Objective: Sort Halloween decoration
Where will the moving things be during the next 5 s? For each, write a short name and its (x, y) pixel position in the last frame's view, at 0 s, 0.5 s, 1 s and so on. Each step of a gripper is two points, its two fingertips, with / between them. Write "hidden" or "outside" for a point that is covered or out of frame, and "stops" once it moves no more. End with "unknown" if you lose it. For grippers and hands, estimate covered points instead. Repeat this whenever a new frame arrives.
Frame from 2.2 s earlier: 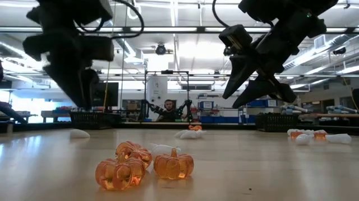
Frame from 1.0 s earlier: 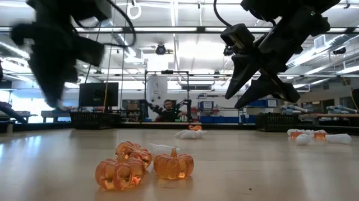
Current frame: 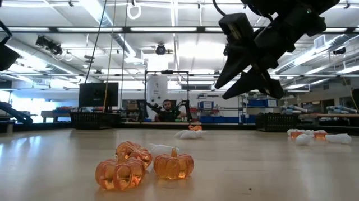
white ghost figurine: (200, 133) (200, 133) (200, 133) (200, 133) (203, 133) (205, 133) (214, 132) (216, 132) stops
robot's left gripper: outside outside (134, 68)/(135, 58) (150, 89)/(153, 85) (149, 91)/(152, 87) (147, 92)/(149, 89) (141, 96)/(142, 94) (138, 99)/(139, 97) (135, 100)/(136, 98) (129, 107)/(130, 105) (136, 104)/(137, 102)
robot's right gripper: (216, 90)/(224, 99) (265, 94)/(272, 96) (213, 92)/(221, 99) (192, 116)/(203, 120) (193, 127)/(205, 130) (203, 130)/(216, 132) (205, 134)/(214, 136) (211, 118)/(219, 119) (213, 125)/(222, 126) (215, 127)/(215, 125) (217, 133)/(216, 132)

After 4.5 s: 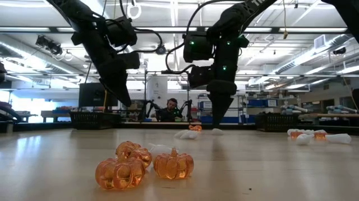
white ghost figurine: (217, 132) (217, 132) (259, 131) (278, 133) (280, 133) (279, 133) (267, 122) (222, 69) (196, 34) (197, 28) (197, 26)
translucent orange pumpkin: (297, 135) (297, 135) (297, 135) (308, 136) (311, 136) stops
robot's left gripper: (129, 107)/(130, 105) (136, 104)/(137, 102) (139, 102)/(140, 100) (139, 101)/(140, 100) (150, 93)/(152, 91) (153, 90)/(157, 86) (156, 87)/(160, 83) (180, 44)/(182, 38) (182, 34)/(185, 27) (199, 26)/(202, 20) (200, 26)/(203, 22)
robot's right gripper: (215, 127)/(215, 125) (217, 133)/(216, 132) (214, 132)/(214, 131) (238, 116)/(240, 114) (282, 130)/(279, 128) (288, 141)/(282, 139) (272, 132)/(271, 132) (192, 44)/(193, 49) (190, 29)/(190, 35) (190, 23)/(190, 29) (190, 21)/(190, 27)

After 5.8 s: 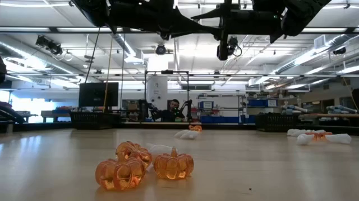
white ghost figurine: (198, 23) (198, 24) (194, 30) (166, 73) (120, 127) (100, 129) (97, 129) (87, 128) (72, 126) hidden hidden
robot's left gripper: (200, 28)/(202, 26) (199, 27)/(203, 25) (200, 27)/(202, 26) (189, 31)/(191, 29) (151, 101)/(153, 100) (107, 124)/(116, 123) (94, 129)/(105, 129) (91, 134)/(99, 134) (64, 119)/(69, 118) outside outside
robot's right gripper: (190, 20)/(190, 26) (190, 21)/(190, 26) (190, 22)/(190, 29) (196, 28)/(198, 42) (222, 88)/(230, 98) (220, 87)/(228, 97) stops

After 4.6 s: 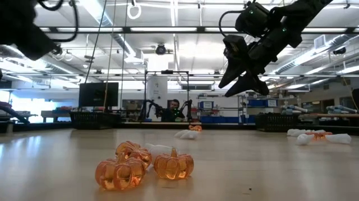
white ghost figurine: (183, 134) (183, 134) (183, 134) (183, 134) (184, 134) (174, 121) hidden hidden hidden hidden hidden
robot's left gripper: outside outside (145, 91)/(148, 76) (187, 122)/(184, 121) (187, 138)/(184, 139) (180, 133)/(180, 133) (9, 71)/(2, 64) outside outside (126, 85)/(125, 77) (193, 102)/(191, 99)
robot's right gripper: (219, 88)/(225, 96) (219, 87)/(225, 96) (220, 84)/(226, 94) (239, 80)/(246, 91) (250, 79)/(258, 88) (248, 79)/(257, 89) (246, 83)/(254, 91) (242, 86)/(250, 94) (242, 86)/(250, 94) (251, 88)/(259, 96) (272, 96)/(280, 102)

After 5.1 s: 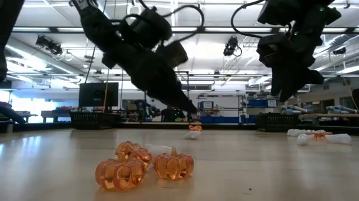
white ghost figurine: (161, 152) (161, 152) (161, 152) (161, 152) (161, 152) (161, 152) (161, 152) (161, 152) (161, 152) (160, 153) (142, 145)
robot's left gripper: (196, 112)/(194, 110) (196, 138)/(194, 138) (193, 150)/(192, 151) (145, 102)/(144, 99) outside outside (133, 45)/(126, 21) (190, 61)/(178, 46) (218, 114)/(204, 109) (172, 159)/(152, 167) (141, 148)/(125, 152)
robot's right gripper: (274, 97)/(282, 102) (281, 97)/(290, 103) (281, 96)/(291, 103) (276, 96)/(287, 102) (271, 98)/(280, 103) (276, 95)/(282, 101) (260, 82)/(262, 89) (284, 77)/(294, 87) (311, 57)/(324, 73) (322, 62)/(338, 79) (327, 80)/(345, 100)

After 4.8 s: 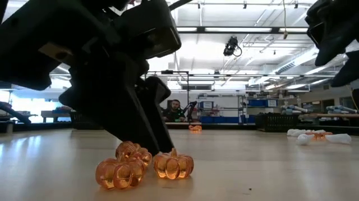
white ghost figurine: (159, 153) (121, 135) (96, 121) hidden hidden hidden hidden hidden hidden hidden hidden
white ghost figurine: (339, 138) (339, 138) (339, 138) (339, 138) (339, 138) (339, 138) (339, 138) (339, 138) (277, 128) (193, 126) (113, 127)
robot's left gripper: (160, 162)/(143, 167) (129, 144)/(114, 147) (101, 126)/(87, 125) outside outside outside (72, 55)/(80, 37) (133, 57)/(141, 42) (141, 69)/(149, 56) (142, 80)/(150, 71) (123, 96)/(133, 93)
robot's right gripper: (321, 69)/(338, 89) (327, 81)/(346, 103) (330, 79)/(348, 102) (314, 79)/(329, 100) (323, 75)/(334, 91) (341, 80)/(340, 85) (346, 104)/(344, 110) (356, 143)/(352, 144) (339, 147)/(338, 147) (279, 103)/(279, 104) (247, 85)/(252, 90)

